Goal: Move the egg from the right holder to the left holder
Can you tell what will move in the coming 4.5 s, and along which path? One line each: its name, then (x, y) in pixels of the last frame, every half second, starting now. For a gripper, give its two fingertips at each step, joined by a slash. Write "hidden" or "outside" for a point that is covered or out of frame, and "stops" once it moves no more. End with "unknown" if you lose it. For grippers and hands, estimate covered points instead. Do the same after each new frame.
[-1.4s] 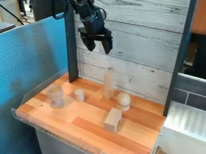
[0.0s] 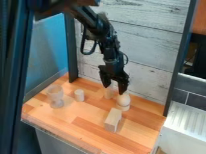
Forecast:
wooden egg: (123, 101) (124, 100) (124, 100) (120, 96) (99, 78) (78, 60) (65, 66) (53, 78) (53, 85) (54, 88)
black robot gripper: (106, 87)/(121, 94) (110, 91)/(124, 98) (114, 94)/(128, 101) (113, 94)/(126, 100) (91, 77)/(105, 81) (70, 61)/(84, 63) (57, 67)/(71, 69) (46, 79)/(60, 82) (45, 85)/(59, 88) (45, 86)/(61, 90)

